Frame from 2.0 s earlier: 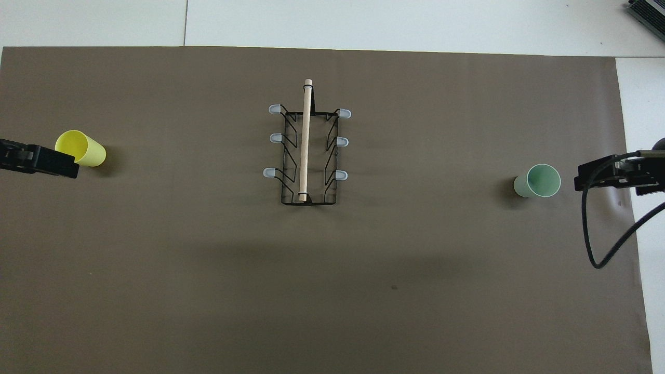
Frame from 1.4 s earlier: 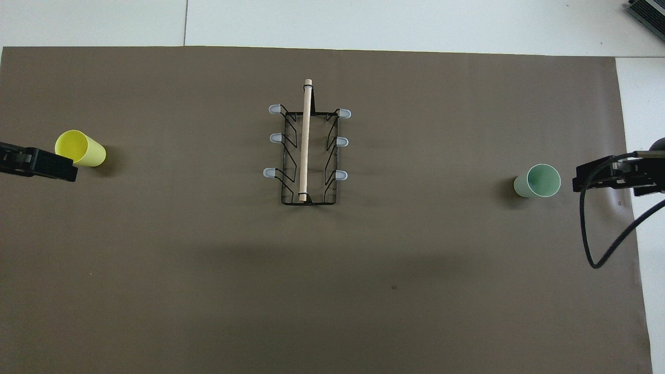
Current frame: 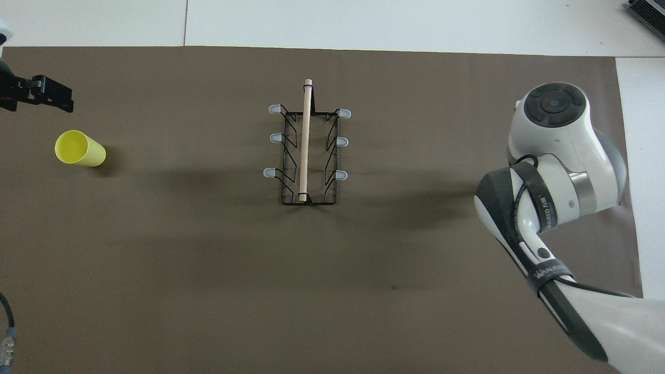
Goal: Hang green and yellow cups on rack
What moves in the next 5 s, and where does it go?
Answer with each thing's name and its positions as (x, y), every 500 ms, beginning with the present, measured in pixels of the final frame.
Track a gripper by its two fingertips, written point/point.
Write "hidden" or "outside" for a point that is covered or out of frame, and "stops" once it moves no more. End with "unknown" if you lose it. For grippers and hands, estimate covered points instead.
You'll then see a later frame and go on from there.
yellow cup: (80, 149) (80, 149) (80, 149) (80, 149) (80, 149) (80, 149) (81, 148) (84, 146) (86, 144) (85, 136) (76, 118)
green cup: hidden (537, 182) (537, 182) (541, 183) (541, 181) (540, 178) (527, 176) (477, 172) (441, 165) (401, 140) (378, 138)
robot's left gripper: (66, 95)/(15, 96) (38, 103)/outside (55, 108)/(32, 141) (48, 118)/(41, 154) (53, 137)/(59, 172) (59, 149)/(74, 179) (76, 140)/(96, 168) (84, 137)/(104, 165) (87, 135)/(107, 163) (87, 129)/(102, 151) (76, 102)/(88, 130)
robot's right gripper: (530, 157)/(512, 193) (496, 168)/(506, 204) (508, 177)/(523, 211) (528, 168)/(543, 202) (537, 167)/(550, 195) (537, 167)/(546, 192) (521, 161)/(520, 190) (485, 169)/(476, 198) (444, 150)/(427, 176) (404, 126)/(386, 149) (379, 127)/(358, 147)

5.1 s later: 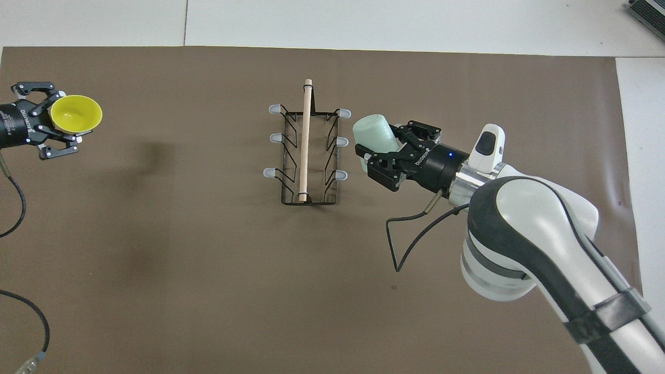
yellow cup: (75, 115) (117, 117) (190, 128) (237, 140) (239, 150) (248, 158) (261, 167) (268, 173) (274, 178) stops
green cup: (375, 138) (359, 156) (351, 160) (340, 163) (334, 162) (334, 163) (336, 165) (335, 167) (333, 173) (336, 178) (338, 180)
robot's left gripper: (77, 99)/(88, 128) (121, 96)/(118, 128) (190, 105)/(173, 132) (233, 119)/(210, 139) (254, 134)/(230, 152) (258, 138)/(233, 155) (272, 148)/(248, 165) (276, 152)/(251, 170) (273, 146)/(239, 169) (251, 129)/(213, 150) (246, 133)/(204, 149)
robot's right gripper: (379, 128)/(358, 149) (363, 144)/(341, 167) (354, 144)/(332, 169) (343, 148)/(323, 173) (337, 146)/(316, 172) (337, 147)/(318, 173) (339, 147)/(319, 174) (339, 149)/(320, 175) (335, 155)/(316, 180) (343, 152)/(316, 185) (369, 138)/(338, 170)

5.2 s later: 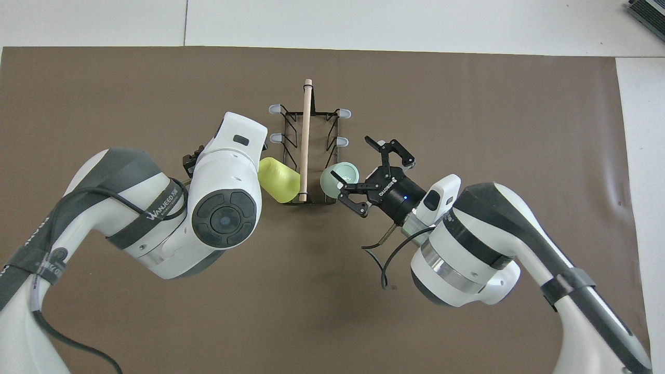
robot's left gripper: (245, 136)/(203, 150) (215, 148)/(169, 155) (127, 157)/(73, 151) (85, 152)/(28, 145) (86, 163)/(30, 156) (94, 176)/(39, 168) (99, 177)/(44, 169) (92, 175)/(34, 170) stops
robot's right gripper: (394, 124)/(364, 158) (449, 100)/(420, 136) (489, 99)/(468, 141) (525, 114)/(512, 159) (550, 121)/(545, 166) (554, 141)/(530, 183) (588, 170)/(540, 192) (629, 175)/(573, 180) (644, 182)/(589, 179) (648, 184)/(591, 181) (626, 186)/(567, 181)

